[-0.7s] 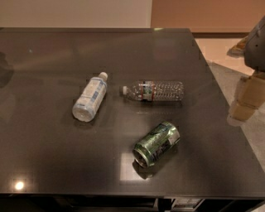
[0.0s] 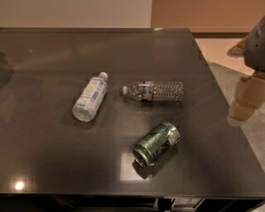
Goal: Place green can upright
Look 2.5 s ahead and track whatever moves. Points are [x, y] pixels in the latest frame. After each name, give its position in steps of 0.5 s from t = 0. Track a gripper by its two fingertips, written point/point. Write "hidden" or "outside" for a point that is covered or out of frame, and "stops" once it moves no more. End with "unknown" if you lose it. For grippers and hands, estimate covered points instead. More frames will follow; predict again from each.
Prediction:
robot gripper: [227, 54]/[233, 124] [221, 54]/[233, 125] [204, 56]/[231, 129] [188, 60]/[228, 132] [174, 68]/[218, 138] [152, 79]/[192, 147]

